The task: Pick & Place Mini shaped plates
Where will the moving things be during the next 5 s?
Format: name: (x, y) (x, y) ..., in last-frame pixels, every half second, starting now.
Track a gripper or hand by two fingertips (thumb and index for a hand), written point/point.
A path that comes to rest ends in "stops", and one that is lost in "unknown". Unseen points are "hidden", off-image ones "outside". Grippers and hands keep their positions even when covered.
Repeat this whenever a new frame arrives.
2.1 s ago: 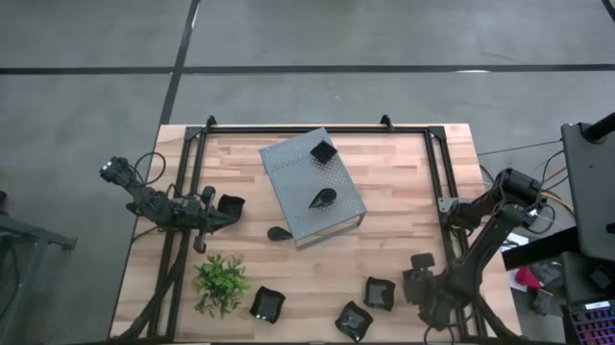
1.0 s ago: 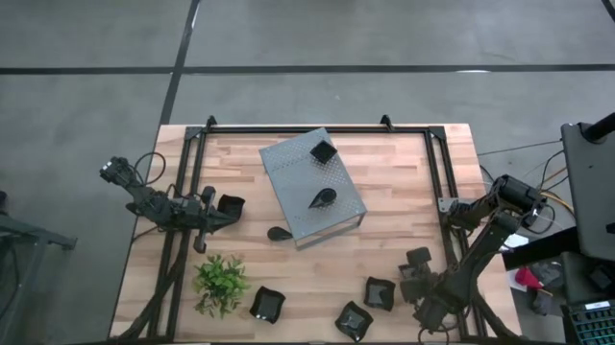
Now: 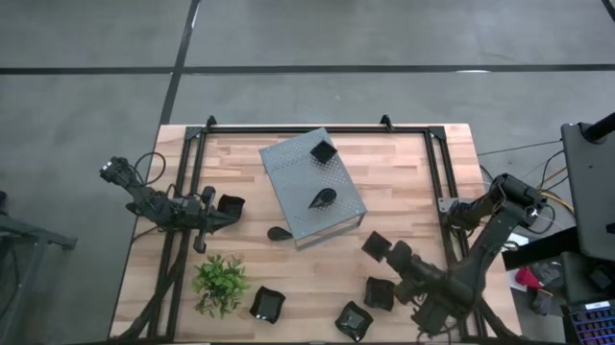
small black square plate: (377, 246) (365, 204) (341, 182) (328, 155) (325, 145) (325, 146) stops
robot's right gripper: (383, 252)/(383, 252) (371, 211)/(371, 211) (350, 190)/(350, 190) (338, 157)/(338, 157) (331, 151)/(331, 151) (330, 148)/(330, 148) (331, 153)/(330, 152) (337, 156)/(334, 151) (357, 194)/(355, 190) (373, 250)/(371, 246) (388, 301)/(385, 298)

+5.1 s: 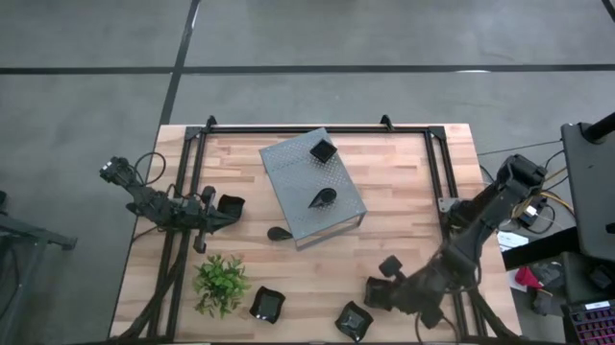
black wavy-edged plate: (380, 293) (380, 293) (379, 293) (379, 293) (378, 293) (374, 289) (371, 285) (368, 281) (354, 270) (325, 241) (301, 192)
robot's right gripper: (392, 305)/(389, 302) (397, 304)/(392, 299) (396, 297)/(393, 294) (394, 294)/(390, 291) (392, 292)/(391, 291) (385, 295)/(384, 294) (381, 299)/(379, 298) (377, 292)/(377, 292) (366, 282)/(366, 282) (339, 251)/(339, 251) (309, 200)/(309, 200)

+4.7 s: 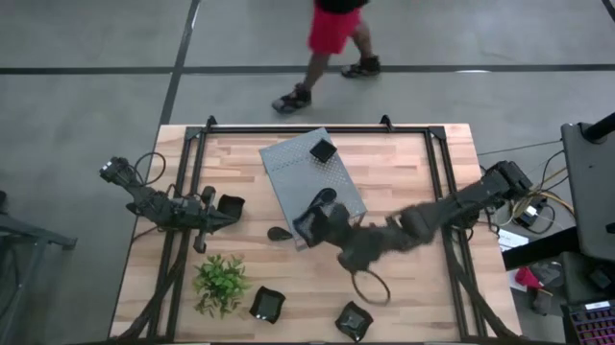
black wavy-edged plate: (311, 226) (294, 170) (290, 163) stops
robot's right gripper: (325, 238)/(324, 238) (303, 183)/(303, 183) (296, 172)/(296, 172) (296, 170)/(296, 170) (296, 169)/(296, 169) (296, 179)/(294, 173) (323, 235)/(319, 231) (355, 293)/(352, 290) (376, 325)/(372, 322) (376, 331)/(372, 328) (373, 337)/(368, 333)

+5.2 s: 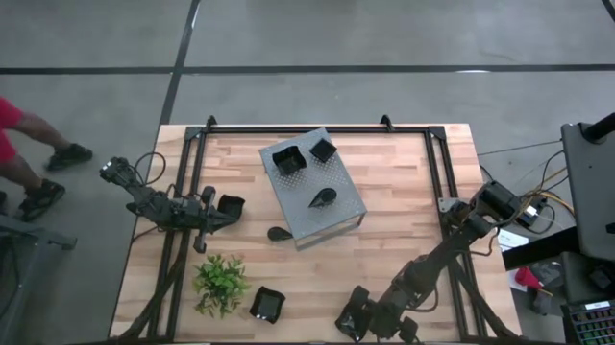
black wavy-edged plate: (354, 321) (353, 321) (352, 322) (337, 300) (313, 263) (297, 229) (294, 197) (290, 166) (289, 148) (289, 154) (289, 161)
human hand: outside outside (95, 168)/(105, 169) (74, 199)/(85, 201) (40, 251)/(51, 254) (19, 282)/(31, 286) outside outside outside outside outside
robot's right gripper: (372, 334)/(365, 329) (371, 331)/(366, 326) (369, 328)/(368, 327) (358, 318)/(358, 318) (332, 286)/(332, 286) (309, 220)/(309, 220) (305, 167)/(305, 167) (299, 155)/(299, 155) (301, 156)/(301, 156) (302, 164)/(302, 164) (302, 168)/(302, 168)

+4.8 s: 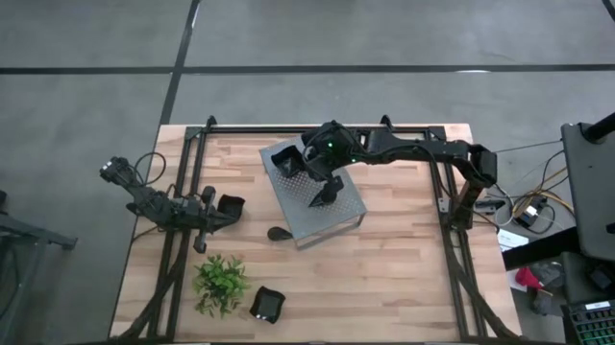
robot's right gripper: (301, 168)/(301, 168) (303, 170)/(301, 166) (311, 178)/(309, 170) (339, 187)/(339, 187) (368, 205)/(368, 205) (380, 210)/(380, 210) (388, 215)/(388, 215) (389, 218)/(389, 218) (389, 211)/(389, 211) stops

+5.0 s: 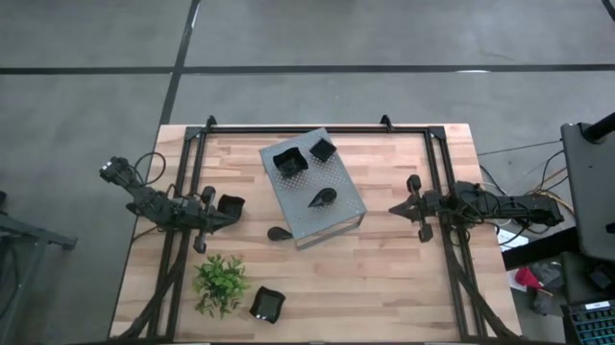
robot's left gripper: (235, 221)/(235, 221) (235, 221)/(235, 221) (236, 219)/(236, 219) (233, 213)/(233, 213) (224, 187)/(224, 188) (236, 193)/(238, 202) (237, 210)/(240, 218) (229, 215)/(232, 223) (233, 217)/(235, 224) (235, 219)/(236, 225) (235, 221)/(236, 226)

